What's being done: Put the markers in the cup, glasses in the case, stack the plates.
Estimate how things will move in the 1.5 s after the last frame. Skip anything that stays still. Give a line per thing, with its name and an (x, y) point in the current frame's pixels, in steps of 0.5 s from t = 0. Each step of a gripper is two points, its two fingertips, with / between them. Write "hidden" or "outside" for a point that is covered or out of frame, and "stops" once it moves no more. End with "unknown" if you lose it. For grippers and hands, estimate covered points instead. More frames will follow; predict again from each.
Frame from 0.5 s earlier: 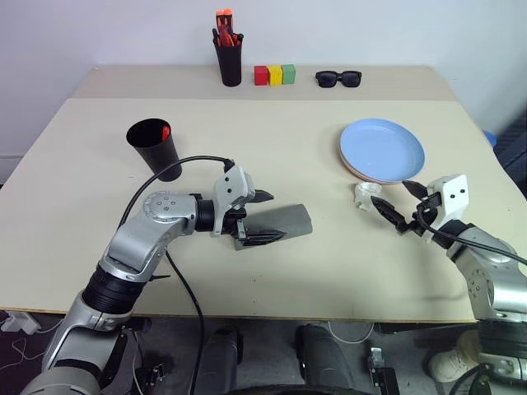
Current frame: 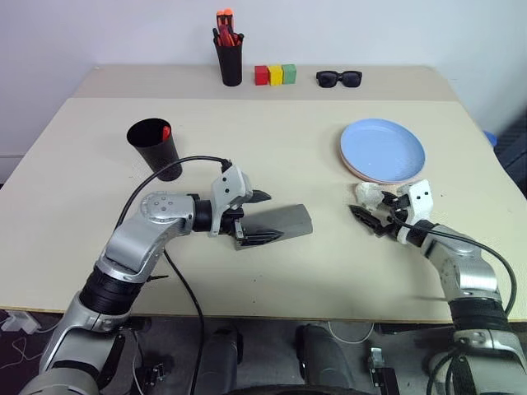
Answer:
crumpled white paper ball: (368, 196) (370, 174) (364, 158) (362, 155)
left gripper: (272, 197)/(284, 234) (269, 197)/(283, 232) (268, 193)/(283, 227) (220, 170)/(250, 194)
right gripper: (348, 206)/(377, 191) (362, 182)/(379, 174) (358, 155)/(383, 144) (359, 154)/(387, 137)

